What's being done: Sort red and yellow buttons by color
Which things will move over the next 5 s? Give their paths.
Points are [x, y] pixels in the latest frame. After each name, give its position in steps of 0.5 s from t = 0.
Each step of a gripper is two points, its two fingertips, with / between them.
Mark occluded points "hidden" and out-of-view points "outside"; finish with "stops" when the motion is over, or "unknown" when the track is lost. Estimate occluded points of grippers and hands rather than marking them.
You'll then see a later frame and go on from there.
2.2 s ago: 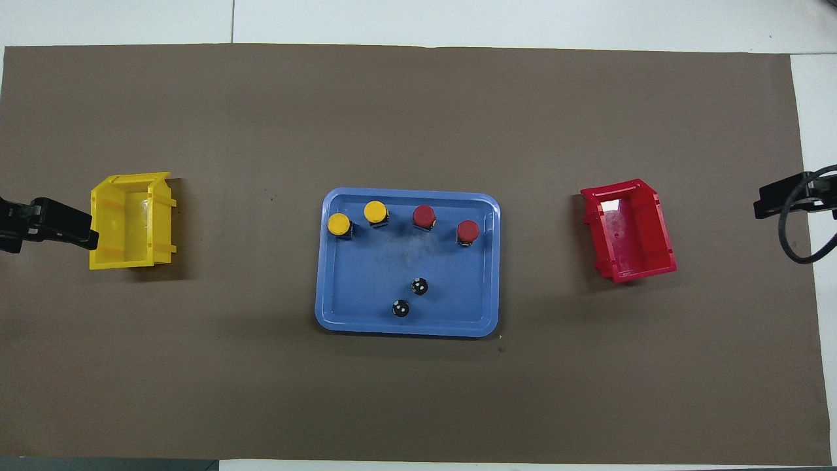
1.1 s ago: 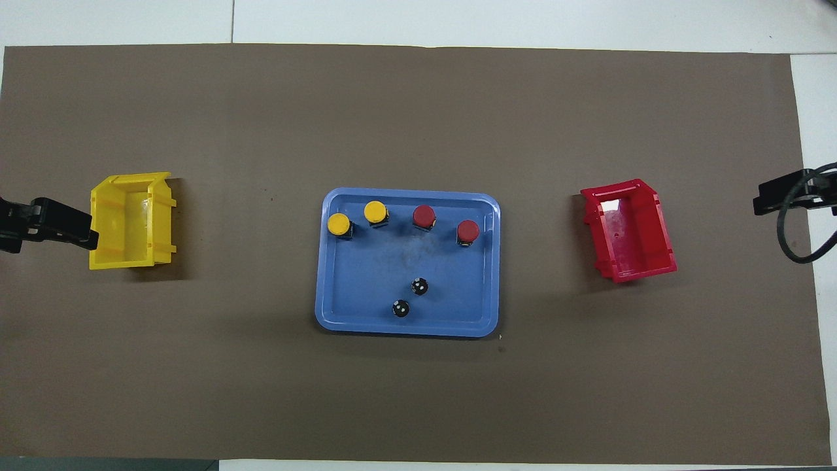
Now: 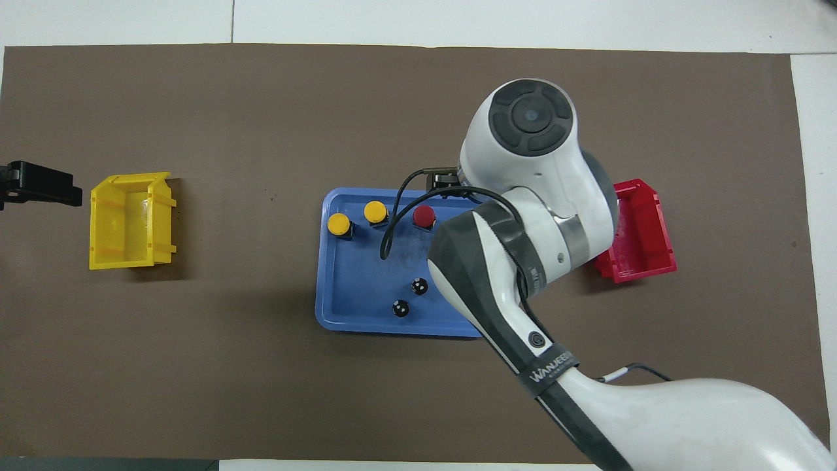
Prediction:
yellow button: [340, 225] [340, 225] [340, 225] [340, 225] [340, 225] [340, 225] [340, 225] [340, 225] [340, 225] [337, 225] [199, 202]
robot's left gripper: [72, 196]/outside [64, 197]/outside [69, 209]/outside [68, 212]/outside [68, 213]/outside [103, 210]/[29, 209] [292, 214]/[240, 214] [347, 224]/[307, 223] [354, 224]/[316, 223] [349, 224]/[329, 226] [229, 196]/[204, 199]
robot's right gripper: [503, 192]/[449, 191] [494, 205]/[445, 205] [496, 225]/[453, 225] [493, 227]/[455, 227] [478, 228]/[456, 228] [517, 208]/[494, 209] [639, 201]/[615, 204] [650, 213]/[628, 218] [653, 228]/[632, 234] [645, 239]/[625, 244] [650, 240]/[622, 247]

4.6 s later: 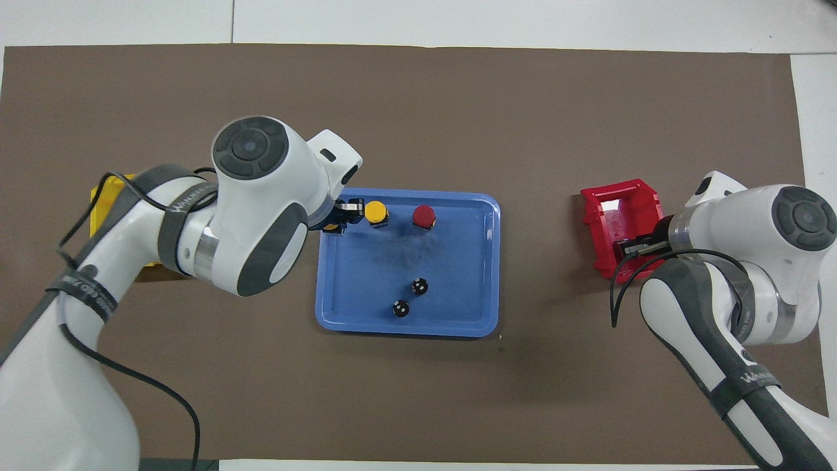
red button: [424, 217] [424, 217] [424, 217] [424, 217] hidden hidden hidden hidden [633, 183] hidden hidden
yellow button: [332, 224] [156, 196] [96, 199] [117, 219] [120, 237] [123, 237] hidden hidden hidden hidden [124, 237]
robot's left gripper: [340, 219]/[318, 221] [162, 188]/[137, 190] [103, 194]/[80, 197] [121, 215]/[99, 216] [136, 236]/[115, 238] [129, 227]/[95, 229] [212, 202]/[157, 205] [296, 201]/[242, 207] [376, 195]/[328, 205] [395, 197]/[352, 206] [388, 211]/[368, 216]
robot's right gripper: [644, 241]/[624, 246] [656, 236]/[624, 244] [619, 171]/[572, 181] [458, 187]/[410, 190] [437, 197]/[396, 198] [442, 208]/[407, 209] [442, 205]/[422, 205] [588, 165]/[564, 170] [645, 171]/[623, 177] [640, 192]/[620, 199] [637, 200]/[617, 207]

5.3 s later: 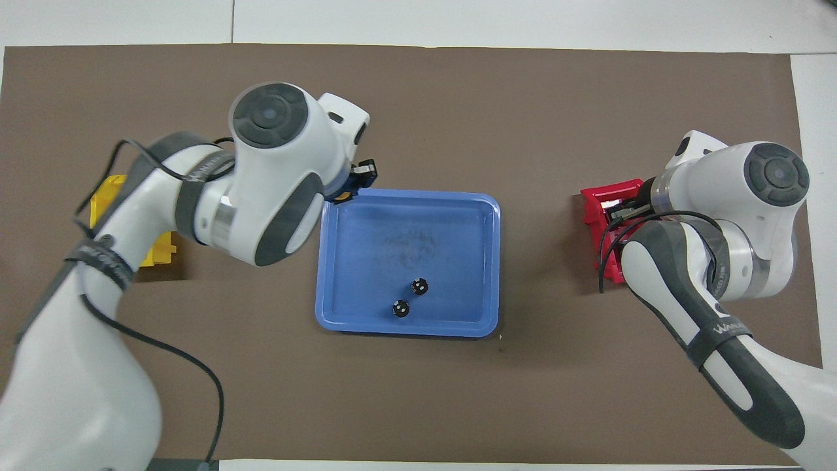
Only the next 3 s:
yellow button: [344, 192] [142, 178] [109, 186] [98, 200] [121, 200] [127, 201] [128, 201]
robot's left gripper: [354, 189]/[332, 195] [151, 171]/[126, 176] [113, 180]/[90, 184] [102, 196]/[80, 198] [128, 195]/[107, 197] [139, 200]/[118, 201] [142, 197]/[115, 199]
robot's right gripper: [632, 204]/[613, 210] [646, 195]/[610, 208] [698, 177]/[642, 193] [790, 184]/[722, 190] outside/[777, 194] outside/[792, 197] outside/[791, 197]

